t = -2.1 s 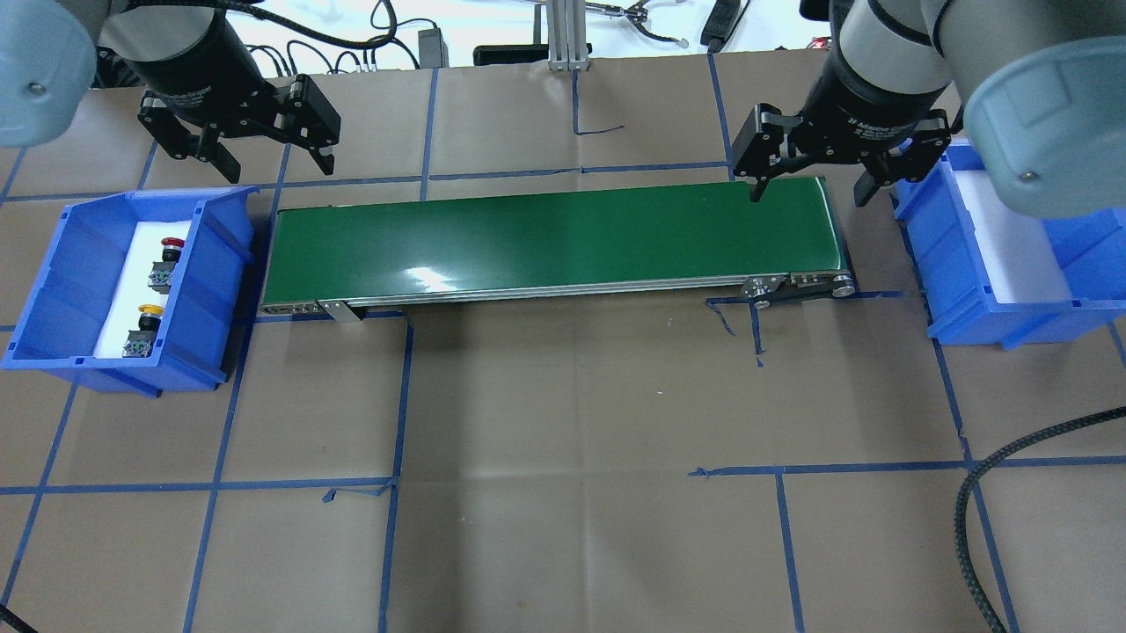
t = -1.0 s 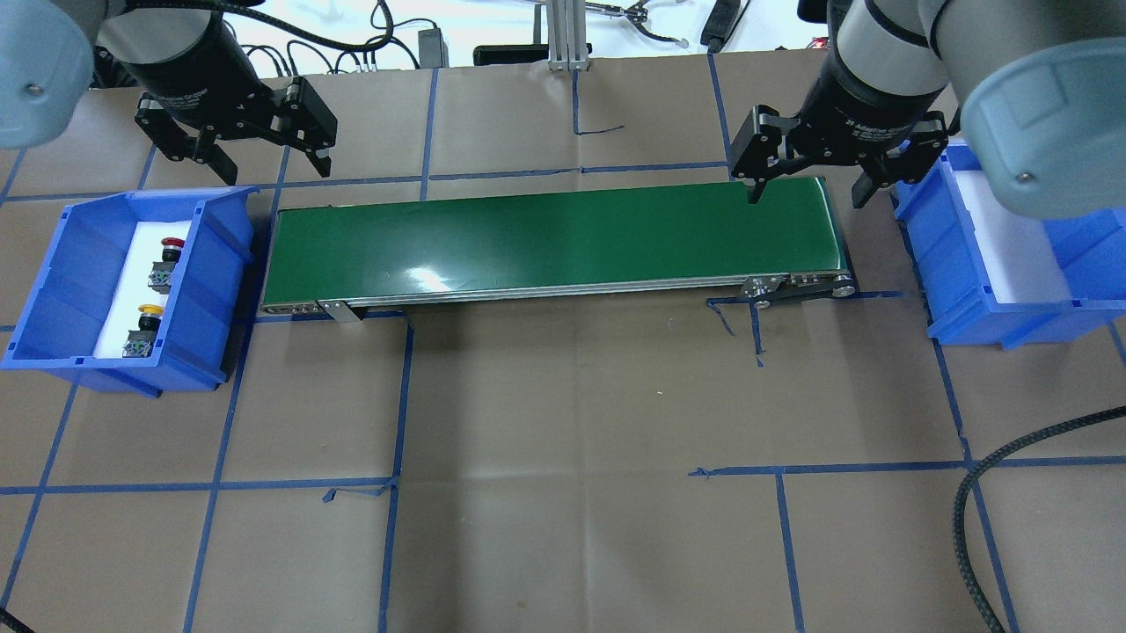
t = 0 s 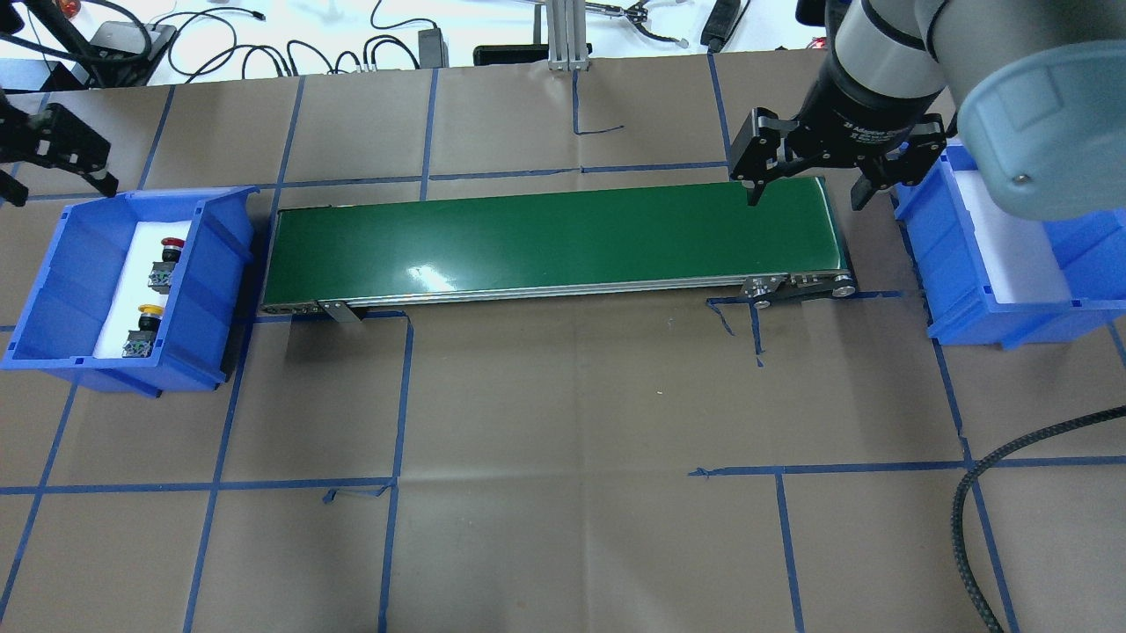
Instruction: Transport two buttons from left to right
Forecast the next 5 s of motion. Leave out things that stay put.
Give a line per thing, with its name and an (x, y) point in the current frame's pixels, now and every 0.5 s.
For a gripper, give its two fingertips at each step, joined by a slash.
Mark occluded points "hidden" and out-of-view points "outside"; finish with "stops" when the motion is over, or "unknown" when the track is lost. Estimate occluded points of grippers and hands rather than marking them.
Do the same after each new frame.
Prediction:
yellow-capped push button: (144, 331) (144, 331) (144, 331) (144, 331) (144, 331) (144, 331) (132, 321) (81, 281) (60, 225) (167, 197) (282, 204)
robot's left gripper: (33, 197)/(116, 188) outside/(51, 253) (33, 290)/(99, 290) (74, 306)/(135, 310) (111, 321)/(168, 325) (128, 329)/(175, 332) (135, 325)/(161, 326) (77, 277)/(106, 277) (33, 224)/(63, 223) (155, 185)/(186, 181) (280, 203)/(310, 197)

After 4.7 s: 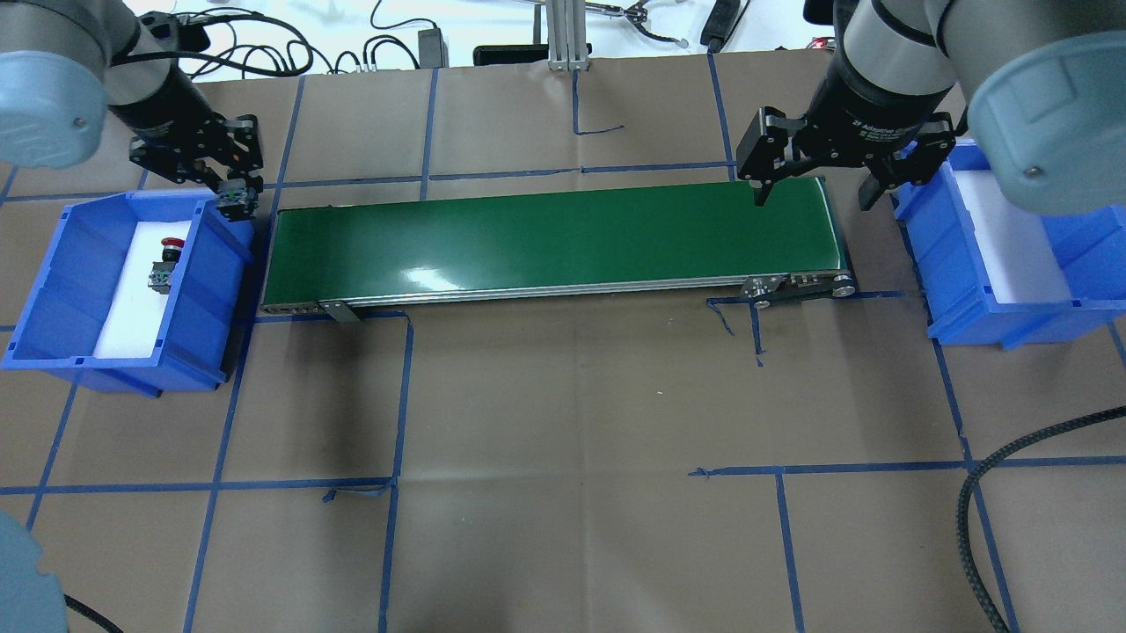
yellow-capped push button: (237, 190) (324, 217) (347, 228) (361, 237) (378, 237) (395, 236) (411, 234) (424, 234) (439, 233) (460, 232) (475, 231)
robot's left gripper: (223, 190)/(254, 184) (318, 216)/(346, 210) (341, 239)/(368, 235) (324, 225)/(369, 219) (278, 189)/(346, 180) (225, 152)/(301, 148) (123, 156)/(197, 156) (36, 185)/(108, 187) (51, 189)/(117, 190) (99, 208)/(159, 207) (116, 250)/(173, 248)

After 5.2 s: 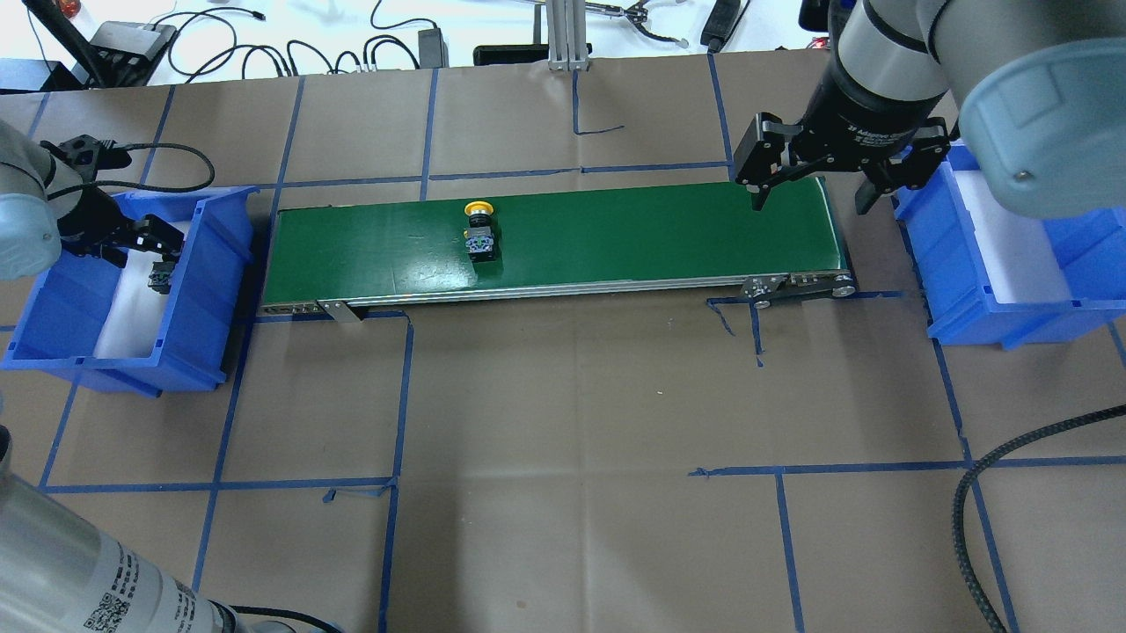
yellow-capped push button: (480, 230) (495, 229) (512, 229) (527, 229) (543, 227) (556, 227) (571, 225) (583, 225) (602, 223) (614, 223) (630, 221)
red-capped push button: (167, 265) (167, 265) (160, 258) (133, 236) (72, 202) (127, 178) (253, 168) (290, 194) (323, 233) (329, 238) (347, 240)
robot's left gripper: (125, 259)/(181, 256) (139, 264)/(191, 262) (155, 261)/(183, 260) (120, 230)/(146, 229) (56, 199)/(85, 197) (133, 171)/(163, 168) (250, 168)/(280, 165) (292, 207)/(321, 203) (312, 232)/(339, 229) (310, 233)/(343, 229) (266, 200)/(331, 192)
robot's right gripper: (759, 201)/(855, 205) (759, 201)/(854, 206) (759, 201)/(854, 206) (759, 201)/(855, 206) (760, 202)/(855, 206) (759, 205)/(854, 209) (759, 205)/(853, 210) (757, 210)/(849, 214) (754, 210)/(846, 214) (746, 218)/(833, 222) (731, 194)/(811, 196)

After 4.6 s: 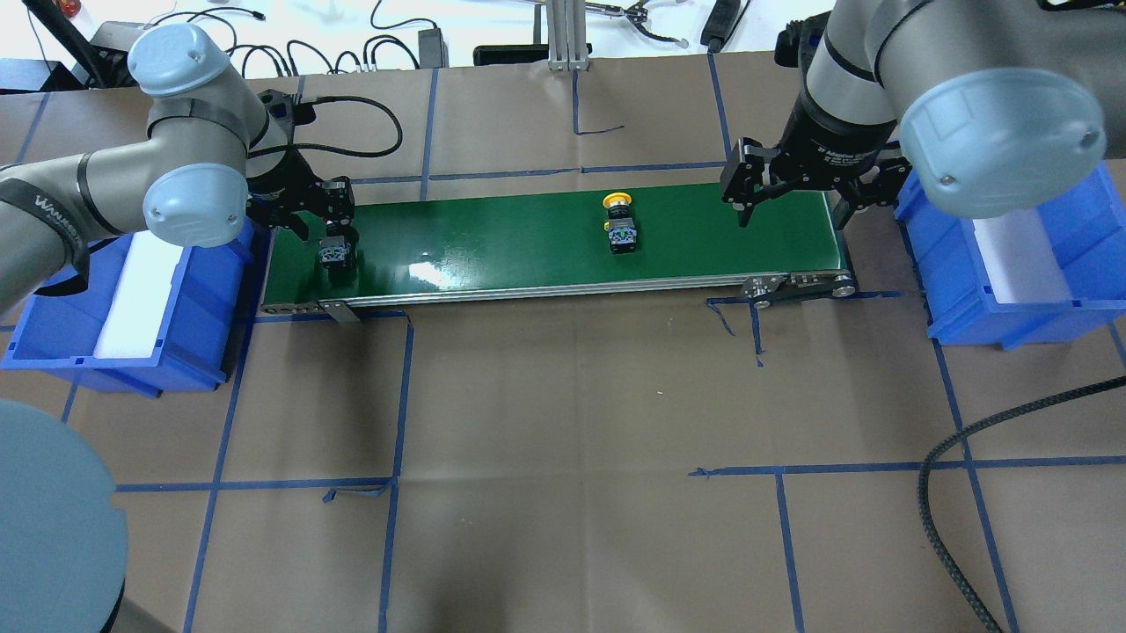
yellow-capped push button: (619, 222) (633, 221) (646, 220) (664, 220) (685, 219) (699, 218) (755, 208) (872, 185) (990, 161) (1060, 163) (1039, 215)
red-capped push button: (336, 241) (349, 240) (363, 238) (379, 237) (398, 237) (412, 236) (424, 235) (442, 234) (460, 233) (477, 232) (493, 232)
robot's left gripper: (304, 228)/(344, 224) (256, 192)/(323, 184) (233, 158)/(311, 150) (244, 167)/(326, 159) stops
robot's right gripper: (745, 215)/(831, 219) (727, 189)/(805, 190) (709, 167)/(780, 166) (684, 174)/(751, 176) (681, 201)/(745, 203) (682, 216)/(744, 218) (692, 224)/(739, 225) (736, 194)/(764, 194) (921, 150)/(955, 148) (1054, 176)/(1087, 172) (1023, 230)/(1052, 225)

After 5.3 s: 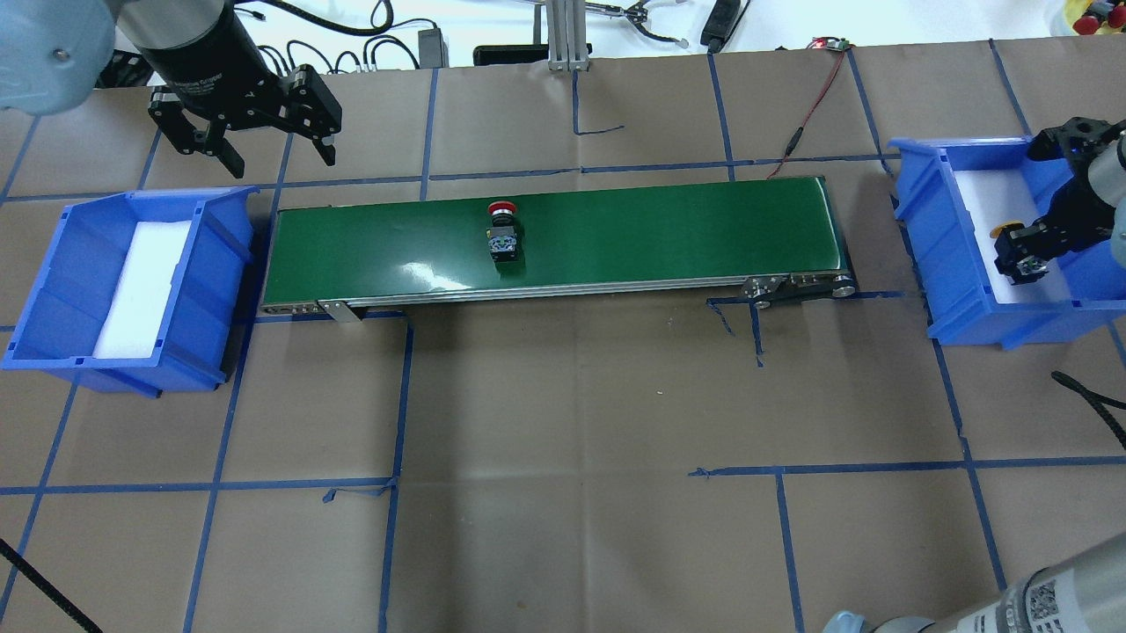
yellow-capped push button: (1019, 251) (1008, 267) stops
red-capped push button: (503, 230) (517, 230) (534, 229) (550, 228) (567, 226) (583, 225) (599, 224) (613, 223) (633, 223) (646, 222) (659, 221)
robot's right gripper: (1004, 263)/(1032, 259) (992, 279)/(1019, 275) (982, 281)/(1033, 274) (1008, 246)/(1077, 237) (1055, 181)/outside (994, 139)/(1083, 139) (854, 138)/(943, 133) (795, 149)/(883, 149) (787, 164)/(873, 164) (774, 173)/(854, 174) (756, 183)/(829, 185)

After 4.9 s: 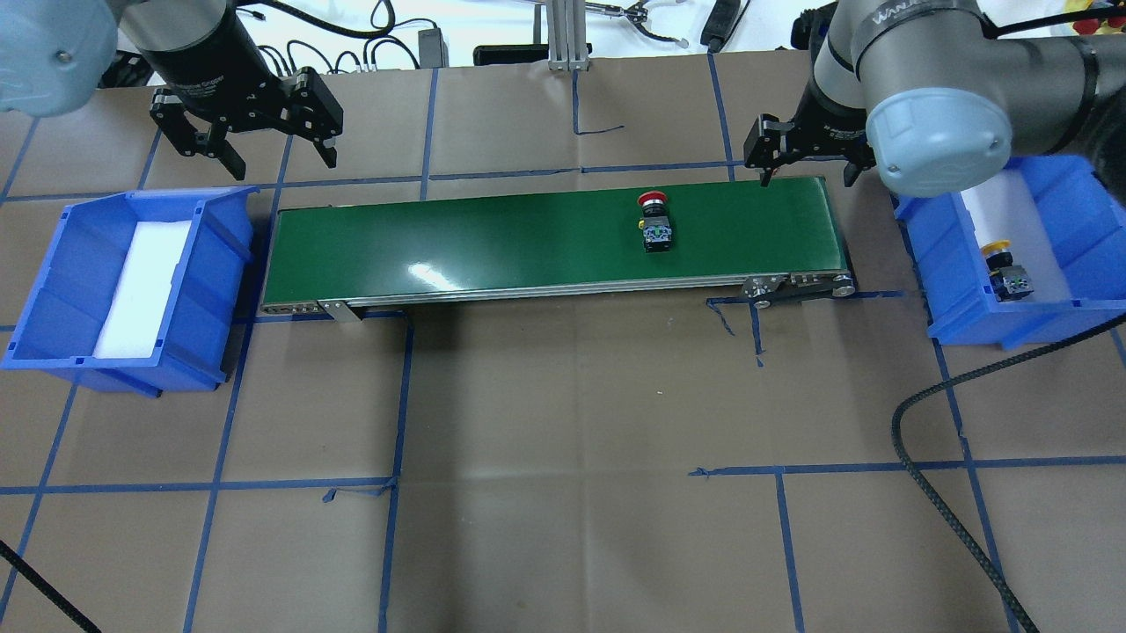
red-capped push button: (655, 222) (674, 220) (693, 219) (707, 218) (724, 217) (740, 216) (782, 179) (953, 124) (1023, 144) (1024, 172) (999, 196)
robot's right gripper: (762, 181)/(836, 182) (739, 189)/(808, 192) (721, 194)/(787, 200) (708, 199)/(771, 207) (706, 211)/(765, 218) (722, 220)/(759, 223) (756, 183)/(787, 184) (927, 130)/(964, 127) (1046, 146)/(1081, 139) (1009, 181)/(1039, 175) (982, 207)/(1010, 202)

